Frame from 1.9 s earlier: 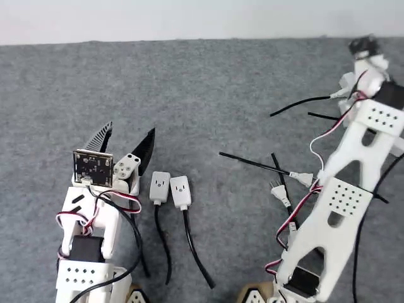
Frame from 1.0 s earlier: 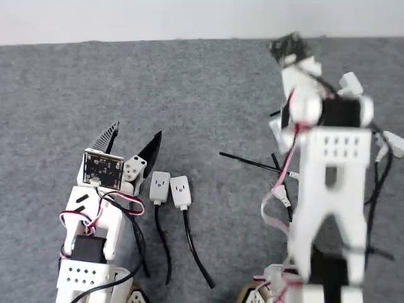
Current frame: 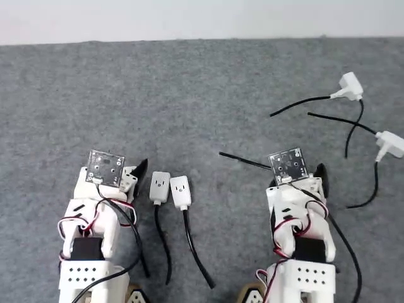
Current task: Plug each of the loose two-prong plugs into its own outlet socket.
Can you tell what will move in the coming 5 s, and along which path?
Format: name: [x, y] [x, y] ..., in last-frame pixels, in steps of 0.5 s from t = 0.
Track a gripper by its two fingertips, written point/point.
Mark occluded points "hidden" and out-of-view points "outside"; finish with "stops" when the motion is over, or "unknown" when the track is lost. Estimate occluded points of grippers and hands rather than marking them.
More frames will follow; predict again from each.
left gripper: [109, 151]/[147, 158] [110, 153]/[148, 160] [110, 154]/[149, 161] [111, 155]/[145, 162] [111, 156]/[135, 161] [112, 156]/[125, 161] [113, 154]/[121, 157] [120, 154]/[126, 156] [127, 159]/[133, 161] [121, 158]/[145, 164] [99, 153]/[138, 158]
right gripper: [278, 177]/[321, 164] [274, 178]/[314, 165] [271, 179]/[306, 165] [271, 178]/[300, 166] [275, 176]/[295, 169] [279, 174]/[290, 172] [247, 198]/[254, 195] [248, 197]/[254, 194] [258, 191]/[264, 187] [254, 193]/[272, 179] [244, 189]/[271, 168]

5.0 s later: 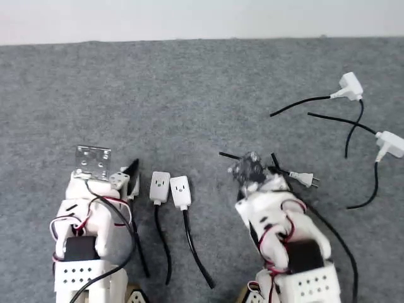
white outlet socket with black cord: [186, 218] [186, 218] [186, 218] [186, 218] [185, 216] [205, 217] [225, 221] [229, 223] [232, 225] stops
left gripper: [99, 153]/[138, 158] [76, 153]/[117, 151] [74, 151]/[116, 148] [74, 151]/[116, 148] [74, 151]/[116, 148] [74, 151]/[116, 148] [74, 151]/[116, 148] [76, 151]/[117, 149] [78, 151]/[120, 149] [80, 152]/[121, 150] [84, 152]/[125, 152]
right gripper: [244, 189]/[271, 168] [218, 189]/[245, 169] [178, 199]/[203, 180] [175, 204]/[200, 187] [177, 205]/[187, 198] [197, 206]/[204, 201] [217, 213]/[223, 207] [242, 205]/[261, 190] [271, 192]/[305, 166] [284, 188]/[324, 156] [290, 188]/[332, 159]

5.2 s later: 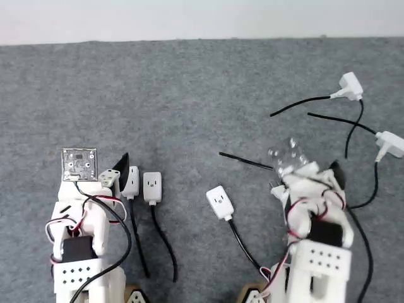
white two-prong plug with black cord: [276, 170] [277, 170] [277, 170] [276, 172] [277, 170] [277, 170] [255, 157] [227, 140] [199, 123] [195, 105] [199, 117]
left gripper: [86, 151]/[128, 152] [86, 151]/[128, 152] [86, 151]/[128, 152] [86, 151]/[128, 152] [86, 151]/[128, 152] [97, 154]/[137, 157] [115, 152]/[153, 159] [134, 150]/[171, 160] [153, 148]/[188, 161] [178, 142]/[212, 164] [180, 136]/[213, 160]
right gripper: [294, 188]/[336, 161] [291, 187]/[323, 164] [284, 183]/[311, 164] [282, 181]/[303, 165] [283, 177]/[291, 171] [283, 176]/[288, 172] [263, 166]/[268, 161] [238, 153]/[243, 148] [212, 140]/[218, 135] [204, 122]/[211, 117] [204, 127]/[211, 122]

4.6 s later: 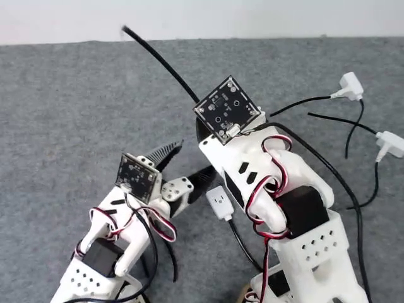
white two-prong plug with black cord: [196, 101] [200, 121] [204, 142] [207, 158] [209, 160] [211, 161] [217, 164] [216, 175] [210, 191] [203, 206] [206, 199]
left gripper: [183, 140]/[217, 164] [179, 134]/[213, 159] [175, 129]/[209, 154] [171, 125]/[205, 150] [166, 126]/[202, 148] [161, 128]/[199, 146] [152, 123]/[193, 137] [146, 119]/[188, 133] [143, 117]/[184, 131] [140, 115]/[181, 129] [146, 124]/[186, 142]
right gripper: [203, 119]/[210, 114] [204, 130]/[211, 124] [205, 140]/[211, 135] [206, 149]/[212, 144] [208, 150]/[215, 145] [211, 151]/[217, 146] [220, 163]/[226, 158] [221, 176]/[226, 170] [215, 189]/[219, 183] [209, 202]/[212, 195] [211, 194]/[214, 187]

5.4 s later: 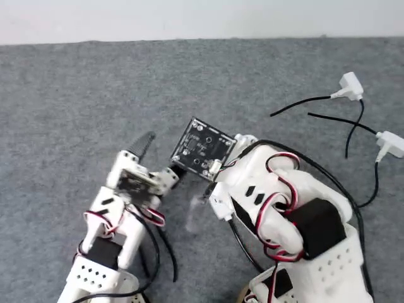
white two-prong plug with black cord: [210, 189] [195, 204] [190, 210] [181, 209] hidden [212, 199] stops
left gripper: [154, 133]/[191, 155] [177, 136]/[209, 162] [170, 132]/[204, 155] [161, 130]/[198, 149] [158, 129]/[195, 146] [158, 128]/[195, 146] [158, 128]/[196, 146] [147, 124]/[186, 138] [144, 123]/[183, 136] stops
right gripper: [213, 183]/[217, 176] [196, 200]/[200, 193] [192, 203]/[196, 196] [190, 203]/[194, 196] [190, 202]/[195, 192] [196, 210]/[208, 185] [212, 192]/[233, 168] [217, 189]/[245, 175] [214, 190]/[243, 180] [210, 192]/[238, 182] [207, 193]/[234, 184]

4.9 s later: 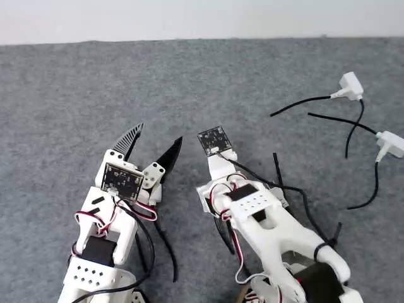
white two-prong plug with black cord: [214, 199] [216, 199] [216, 199] [221, 196] [232, 190] [237, 186] [225, 193] [226, 196] [232, 199] hidden hidden
left gripper: [143, 123]/[182, 136] [144, 123]/[184, 137] [147, 124]/[186, 138] [148, 124]/[187, 138] [150, 124]/[189, 139] [158, 127]/[196, 144] [182, 138]/[216, 161] [190, 143]/[221, 170] [190, 143]/[224, 167] [193, 146]/[225, 169] [193, 146]/[226, 169]
right gripper: [206, 193]/[234, 184] [209, 192]/[229, 185] [211, 190]/[220, 186] [215, 188]/[222, 185] [225, 185]/[231, 181] [228, 185]/[235, 180] [218, 194]/[224, 189] [219, 196]/[225, 191] [222, 195]/[228, 190] stops

